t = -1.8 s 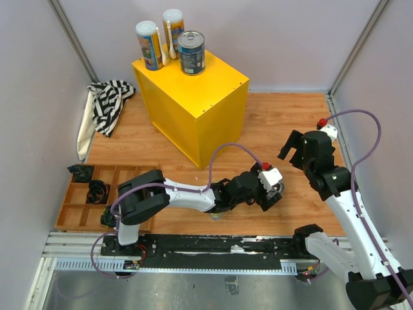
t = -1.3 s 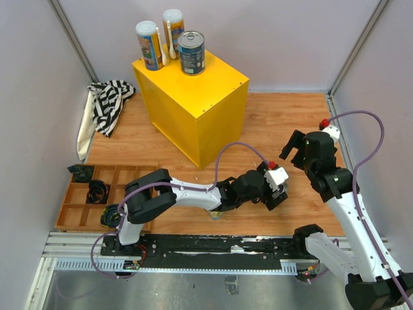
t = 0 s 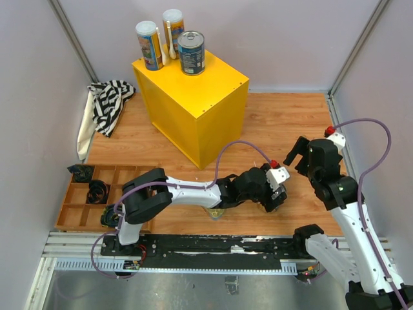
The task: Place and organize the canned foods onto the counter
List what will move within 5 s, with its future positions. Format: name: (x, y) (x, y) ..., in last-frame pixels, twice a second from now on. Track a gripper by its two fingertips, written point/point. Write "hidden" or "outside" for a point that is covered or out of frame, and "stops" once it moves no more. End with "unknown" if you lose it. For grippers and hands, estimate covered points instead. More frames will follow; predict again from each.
blue soup can with noodle picture: (270, 198) (265, 200) (269, 182) hidden hidden hidden hidden (181, 71) (173, 69) stops
robot's left gripper: (273, 183)/(284, 202) (268, 184)/(280, 202) (268, 164)/(283, 182) (272, 126)/(293, 144) (261, 99)/(286, 116) (211, 56)/(242, 64) (176, 59)/(205, 60) (166, 60)/(193, 60) (156, 58)/(183, 56) stops
robot's right gripper: (290, 155)/(313, 166) (294, 153)/(318, 165) (295, 151)/(319, 163) (295, 144)/(319, 157) (297, 136)/(320, 149) (295, 132)/(317, 145) (291, 129)/(313, 143) (289, 129)/(310, 142) stops

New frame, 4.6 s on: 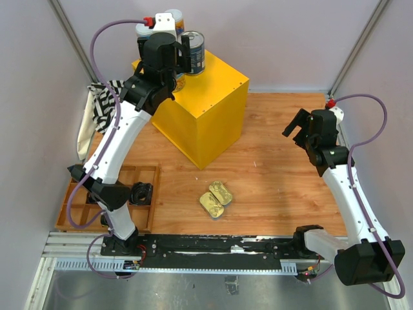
robot's left gripper: (155, 57)/(182, 55) (156, 55)/(182, 53) (155, 54)/(181, 52) (155, 53)/(181, 51) (156, 57)/(184, 54) (152, 51)/(181, 47) (165, 51)/(197, 49) (200, 120)/(229, 127) (187, 161)/(213, 165) (188, 176)/(211, 178) (189, 178)/(212, 179)
robot's right gripper: (288, 128)/(308, 141) (287, 128)/(308, 141) (288, 128)/(309, 141) (288, 128)/(309, 141) (289, 128)/(310, 141) (289, 129)/(310, 141) (266, 142)/(290, 146) (244, 184)/(268, 178) (238, 199)/(259, 191) (229, 204)/(248, 194) (223, 205)/(240, 195)

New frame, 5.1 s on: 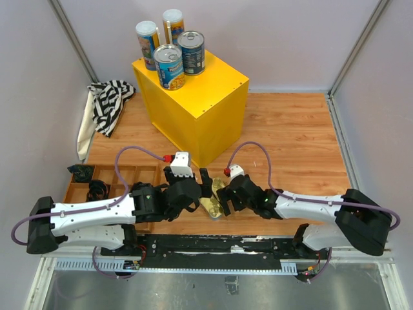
rectangular gold-topped tin: (220, 191) (217, 189) (217, 188) (226, 187) (242, 176) (245, 147) (233, 117) (226, 92) (220, 84) (220, 80) (218, 79)
robot's left gripper: (188, 178)/(211, 179) (186, 178)/(209, 179) (186, 179)/(209, 179) (186, 179)/(209, 180) (189, 180)/(211, 180) (191, 182)/(212, 182) (193, 183)/(215, 183) (195, 184)/(217, 184) (197, 186)/(219, 186) (198, 186)/(220, 187) (199, 188)/(221, 189)
robot's right gripper: (221, 206)/(238, 196) (212, 203)/(229, 192) (215, 199)/(225, 192) (223, 198)/(233, 191) (240, 189)/(252, 182) (240, 160)/(254, 151) (229, 134)/(243, 123) (224, 107)/(237, 96) (220, 97)/(232, 88) (220, 94)/(231, 85) (217, 92)/(228, 84)

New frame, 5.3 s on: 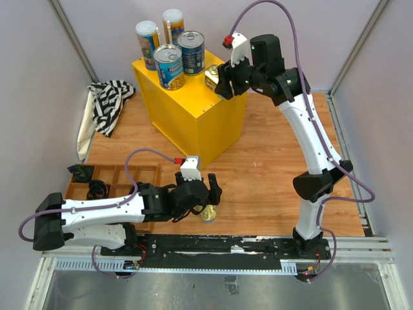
robot's left gripper: (199, 188)/(221, 189) (200, 188)/(221, 189) (200, 188)/(221, 189) (199, 188)/(221, 189) (198, 197)/(220, 198) (197, 208)/(219, 206) (190, 205)/(209, 196) (183, 204)/(201, 195) (181, 196)/(199, 187) (188, 194)/(207, 188) (191, 197)/(209, 193)
robot's right gripper: (216, 91)/(227, 83) (216, 86)/(227, 78) (214, 85)/(226, 77) (212, 89)/(231, 78) (232, 96)/(255, 83) (243, 158)/(263, 143) (233, 199)/(251, 184) (218, 205)/(236, 191) (207, 222)/(221, 206) (201, 224)/(215, 209) (201, 223)/(214, 210)

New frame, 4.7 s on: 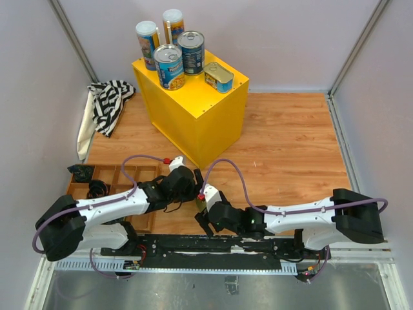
rectangular gold-topped tin: (203, 206) (204, 206) (210, 202) (212, 201) (213, 198) (214, 197) (216, 196) (217, 196) (221, 196) stops
robot's left gripper: (189, 195)/(208, 190) (191, 199)/(208, 195) (189, 203)/(203, 199) (189, 203)/(203, 199) (189, 203)/(203, 199) (188, 204)/(203, 200) (198, 191)/(214, 189) (201, 189)/(217, 187) (197, 188)/(213, 185) (200, 208)/(213, 207) (204, 213)/(219, 214)
robot's right gripper: (200, 224)/(214, 210) (203, 219)/(213, 210) (211, 214)/(221, 206) (214, 212)/(222, 206) (221, 211)/(224, 208) (230, 201)/(233, 200) (224, 204)/(226, 203) (222, 203)/(226, 201) (235, 191)/(246, 186) (226, 176)/(235, 172) (222, 181)/(230, 177)

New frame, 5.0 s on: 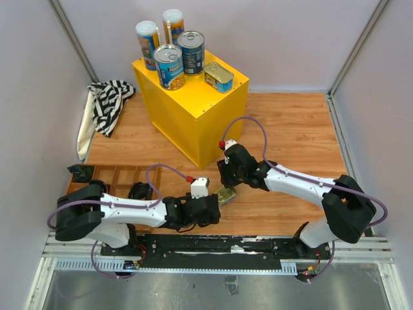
rectangular gold-topped tin: (224, 197) (226, 198) (226, 199) (225, 199) (224, 198) (224, 197) (227, 186) (230, 163) (223, 137) (211, 118) (203, 102)
robot's left gripper: (204, 213)/(220, 214) (202, 205)/(219, 205) (194, 198)/(211, 197) (188, 195)/(205, 193) (184, 196)/(202, 193) (183, 197)/(200, 194) (180, 195)/(197, 192) (179, 195)/(196, 192) (180, 196)/(197, 192) (180, 196)/(197, 192) (175, 196)/(192, 191)
robot's right gripper: (222, 181)/(230, 178) (224, 187)/(232, 184) (231, 186)/(239, 183) (226, 196)/(240, 185) (226, 210)/(238, 196) (224, 209)/(232, 199) (226, 194)/(235, 184) (227, 173)/(238, 162) (219, 148)/(231, 136) (207, 124)/(219, 112) (198, 110)/(210, 100)

